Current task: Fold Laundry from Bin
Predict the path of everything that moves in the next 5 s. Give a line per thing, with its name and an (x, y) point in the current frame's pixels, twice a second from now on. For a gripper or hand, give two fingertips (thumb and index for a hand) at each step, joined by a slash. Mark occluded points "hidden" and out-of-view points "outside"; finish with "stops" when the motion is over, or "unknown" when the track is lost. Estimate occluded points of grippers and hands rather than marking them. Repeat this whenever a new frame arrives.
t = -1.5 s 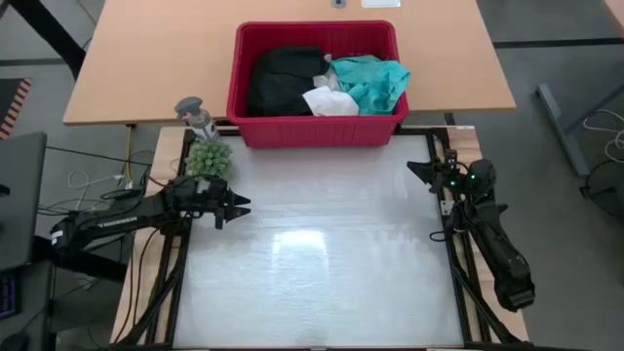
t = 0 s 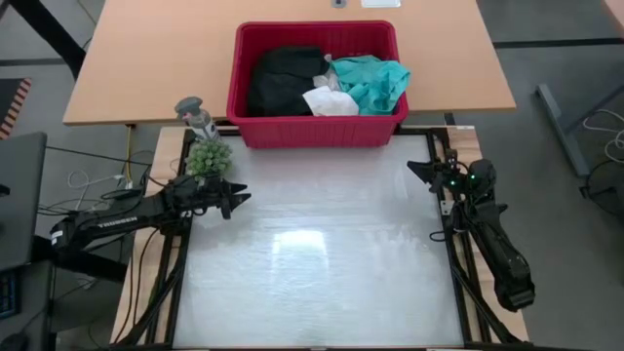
turquoise shorts: (371, 85) (371, 85) (371, 85) (371, 85) (371, 85) (371, 85) (371, 85) (371, 85) (370, 85) (367, 86) (352, 85)
human hand: outside outside outside outside outside (428, 302)/(444, 277) (429, 288)/(441, 266) (429, 278)/(439, 258) (427, 283)/(437, 264) (415, 292)/(421, 272) (406, 298)/(409, 276)
robot's left gripper: (248, 188)/(251, 195) (248, 187)/(251, 196) (248, 183)/(251, 191) (244, 165)/(246, 176) (249, 164)/(253, 174) (249, 166)/(254, 176) stops
robot's right gripper: (407, 162)/(407, 161) (407, 162)/(407, 160) (409, 160)/(409, 158) (432, 138)/(434, 131) (398, 82)/(406, 72) (362, 60)/(373, 46) (368, 63)/(377, 50) (375, 79)/(383, 66) (386, 84)/(389, 77) (372, 67)/(373, 66) (344, 46)/(344, 46)

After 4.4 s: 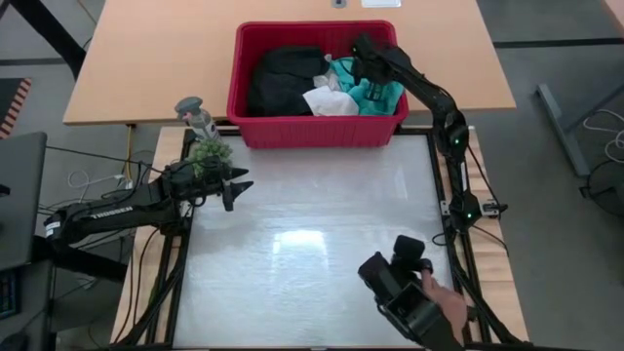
turquoise shorts: (369, 86) (357, 85) (331, 92) (319, 155) (331, 235) (331, 235) (332, 235) (332, 235) (332, 234) (329, 225) (321, 211)
human hand: (418, 290)/(425, 270) (406, 298)/(409, 276) outside outside outside outside outside outside outside outside outside
robot's left gripper: (249, 171)/(253, 182) (248, 169)/(253, 179) (246, 166)/(252, 176) (246, 166)/(252, 176) (249, 172)/(254, 183) (265, 172)/(269, 187) (285, 173)/(282, 189) (293, 178)/(287, 189) (294, 179)/(292, 184) (285, 162)/(285, 162) (276, 148)/(276, 148)
robot's right gripper: (378, 73)/(378, 72) (351, 48)/(351, 47) (325, 65)/(325, 64) (329, 210)/(328, 209) (331, 246)/(329, 234) (333, 180)/(334, 164) (340, 162)/(340, 147) (342, 157)/(342, 142) (342, 158)/(342, 143) (342, 154)/(344, 140) (341, 138)/(343, 124)

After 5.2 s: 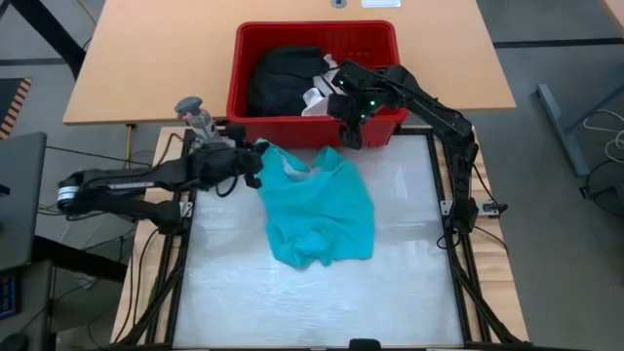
turquoise shorts: (318, 207) (293, 204) (290, 217) (287, 230) (285, 239) (285, 232) (289, 209) (295, 176) (300, 142) stops
robot's left gripper: (268, 143)/(268, 143) (256, 148)/(256, 148) (254, 187)/(254, 187) (250, 198)/(250, 198) (251, 198)/(251, 199) (251, 199)/(251, 199) (241, 172)/(241, 172) (227, 141)/(227, 141) (221, 119)/(221, 119) (220, 91)/(220, 91) (223, 103)/(223, 103)
robot's right gripper: (336, 136)/(337, 122) (314, 148)/(311, 133) (312, 173)/(306, 159) (310, 183)/(303, 171) (308, 193)/(301, 181) (310, 183)/(309, 181) (323, 152)/(323, 152) (360, 116)/(361, 116) (389, 95)/(390, 94) (401, 82)/(402, 82) (364, 131)/(364, 130)

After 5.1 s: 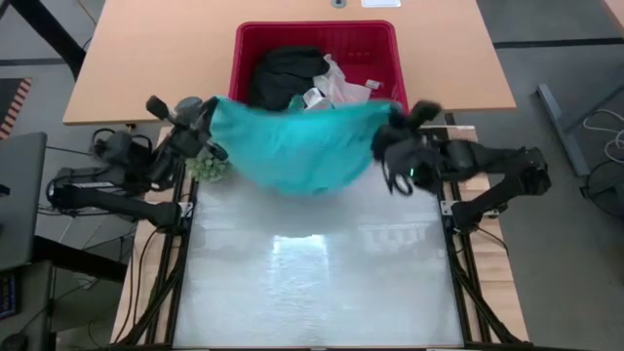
turquoise shorts: (300, 142) (304, 157) (313, 129) (313, 186) (318, 217) (319, 231) (319, 237) stops
robot's left gripper: (217, 98)/(217, 98) (223, 98)/(223, 98) (238, 90)/(238, 90) (252, 192)/(252, 192) (253, 238)/(252, 239) (248, 266)/(241, 278) (268, 219)/(268, 232) (273, 197)/(275, 208) (240, 186)/(247, 193) (271, 192)/(275, 200) (289, 221)/(290, 231)
robot's right gripper: (388, 107)/(388, 107) (384, 100)/(384, 99) (393, 85)/(393, 85) (375, 185)/(375, 185) (366, 252)/(366, 248) (366, 274)/(367, 256) (352, 219)/(359, 204) (329, 197)/(333, 182) (352, 179)/(361, 168) (401, 206)/(415, 201) (353, 242)/(363, 231)

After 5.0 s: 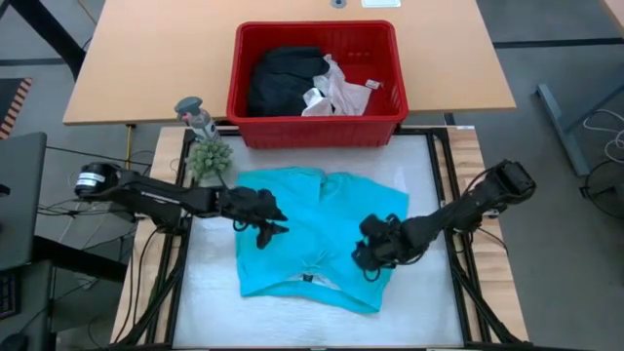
robot's left gripper: (289, 220)/(290, 229) (293, 237)/(293, 247) (291, 243)/(291, 253) (289, 249)/(289, 260) (289, 249)/(289, 260) (289, 251)/(289, 262) (289, 260)/(288, 272) (312, 275)/(311, 286) (315, 282)/(313, 291) (314, 281)/(313, 291) (310, 278)/(308, 287)
robot's right gripper: (355, 240)/(365, 230) (325, 264)/(330, 249) (317, 277)/(319, 261) (314, 270)/(314, 270) (310, 284)/(310, 284) (317, 307)/(316, 300) (325, 313)/(325, 300) (358, 315)/(362, 304) (370, 314)/(374, 303) (374, 329)/(375, 313) (387, 320)/(381, 302)

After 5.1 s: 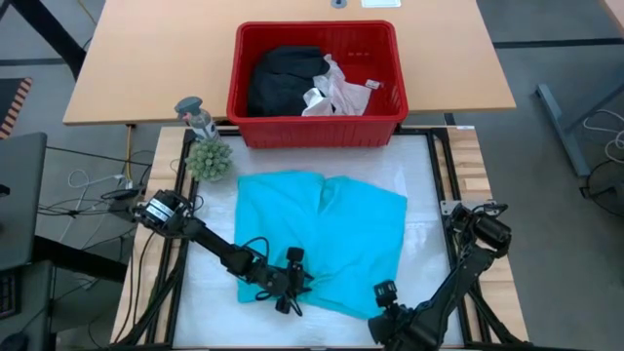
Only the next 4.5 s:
turquoise shorts: (318, 243) (318, 242) (318, 242) (318, 240) (312, 235) (302, 229) (292, 225) (289, 225) (292, 226) (295, 226)
robot's left gripper: (309, 278)/(307, 287) (310, 277)/(307, 286) (310, 278)/(307, 287) (310, 281)/(307, 290) (302, 269)/(300, 279) (273, 263)/(273, 271) (271, 266)/(271, 270) (268, 264)/(268, 269) (247, 252)/(248, 257) (265, 247)/(266, 252)
robot's right gripper: (384, 316)/(378, 298) (387, 316)/(378, 300) (373, 309)/(369, 299) (370, 289)/(369, 288) (343, 266)/(343, 265) (330, 253)/(330, 252) (280, 248)/(279, 247) stops

